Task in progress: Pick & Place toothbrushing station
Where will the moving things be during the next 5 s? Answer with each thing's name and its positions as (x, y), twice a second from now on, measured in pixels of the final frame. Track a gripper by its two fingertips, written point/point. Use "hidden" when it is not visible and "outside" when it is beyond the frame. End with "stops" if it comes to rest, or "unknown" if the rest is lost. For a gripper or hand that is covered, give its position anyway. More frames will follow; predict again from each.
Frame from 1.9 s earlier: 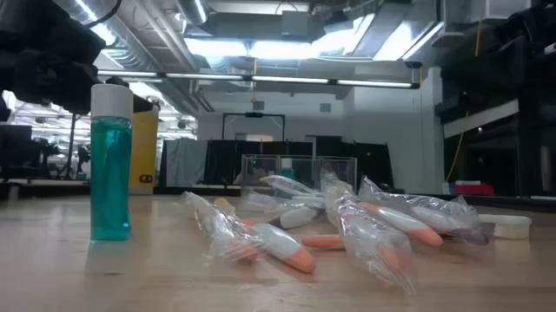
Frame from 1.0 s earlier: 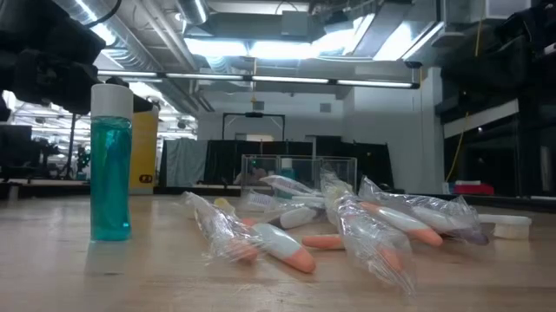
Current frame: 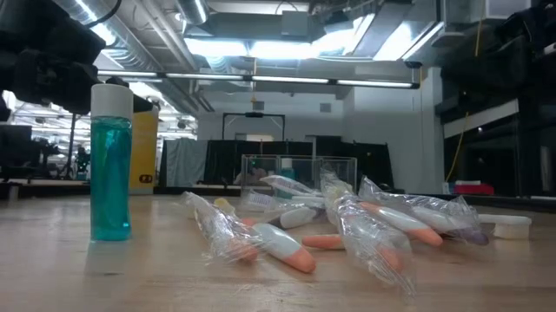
robot's left gripper: (151, 109)/(139, 106) (151, 109)/(139, 106) (154, 93)/(146, 73) outside outside outside outside (230, 41)/(226, 39) (264, 83)/(262, 80) (288, 91)/(289, 85) (279, 123)/(278, 118)
robot's right gripper: (452, 55)/(443, 62) (444, 52)/(439, 66) outside outside outside outside outside outside outside stops

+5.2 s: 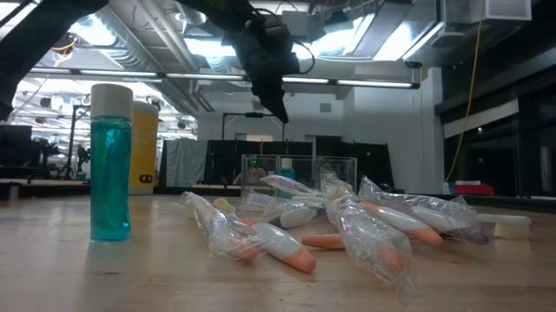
robot's left gripper: (288, 121)/(287, 118) (286, 134)/(286, 130) (284, 152)/(285, 150) (285, 152)/(287, 150) (288, 150)/(290, 148) (289, 154)/(290, 151) (287, 156)/(289, 154) (287, 158)/(288, 156) (287, 166)/(288, 164) stops

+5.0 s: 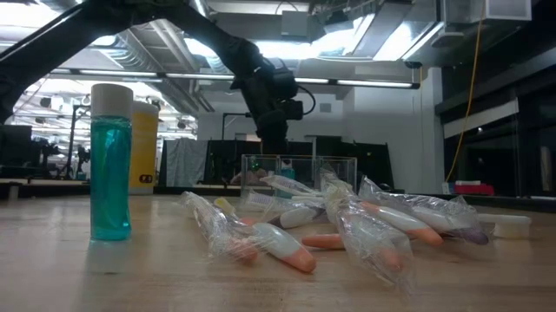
teal mouthwash bottle with white cap: (287, 175) (288, 175) (290, 175) (293, 169) (290, 166) (290, 148) (300, 129) (308, 119) (307, 112) stops
robot's left gripper: (287, 164)/(288, 163) (287, 164)/(288, 163) (291, 162)/(292, 161) (292, 154)/(293, 153) (289, 152)/(290, 150) (290, 130)/(291, 127) (301, 115)/(303, 112) (305, 96)/(307, 93) stops

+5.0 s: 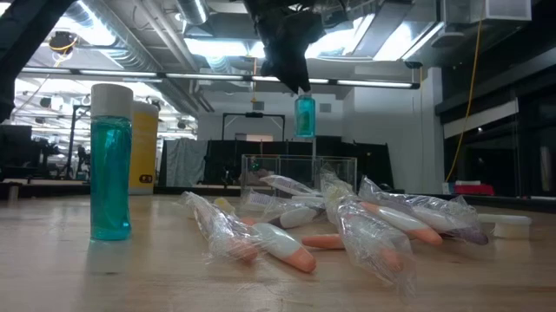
teal mouthwash bottle with white cap: (305, 113) (304, 127) (303, 141) (302, 151) (300, 159) (297, 164) (297, 164) (297, 169) (296, 172) (296, 172) (302, 173)
robot's left gripper: (302, 93)/(306, 89) (299, 102)/(304, 99) (300, 121)/(306, 118) (298, 127)/(305, 125) (292, 143)/(299, 142) (293, 143)/(300, 142) (294, 143)/(301, 141) (293, 149)/(300, 148) (293, 152)/(299, 151) (293, 152)/(299, 151) (297, 151)/(305, 149)

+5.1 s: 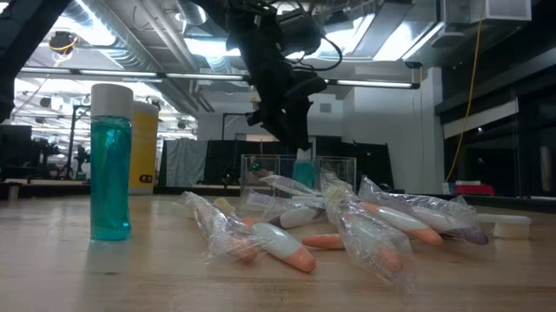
robot's left gripper: (297, 151)/(305, 149) (297, 151)/(305, 149) (300, 148)/(308, 146) (299, 143)/(307, 141) (295, 116)/(303, 113) (235, 63)/(234, 54) outside (94, 2)/outside (112, 68)/(76, 38) (133, 84)/(107, 61) (132, 90)/(106, 67)

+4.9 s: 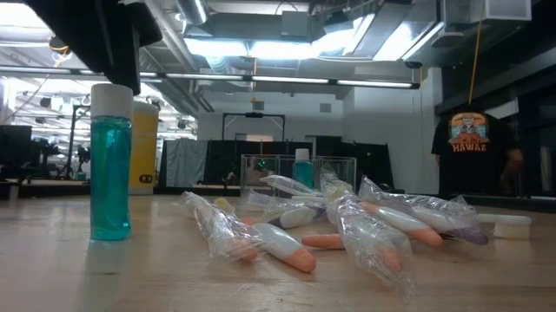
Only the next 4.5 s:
teal mouthwash bottle with white cap: (111, 162) (111, 162) (114, 162) (146, 155) (244, 115) (281, 92) (289, 117) (295, 139) (291, 147) (293, 162)
robot's left gripper: (128, 90)/(101, 67) (125, 105)/(96, 86) (126, 114)/(106, 103) (150, 112)/(143, 105) (254, 83)/(257, 78) (276, 74)/(280, 69) (294, 108)/(297, 105) (294, 118)/(297, 116) (291, 127)/(295, 126) (293, 144)/(297, 143)

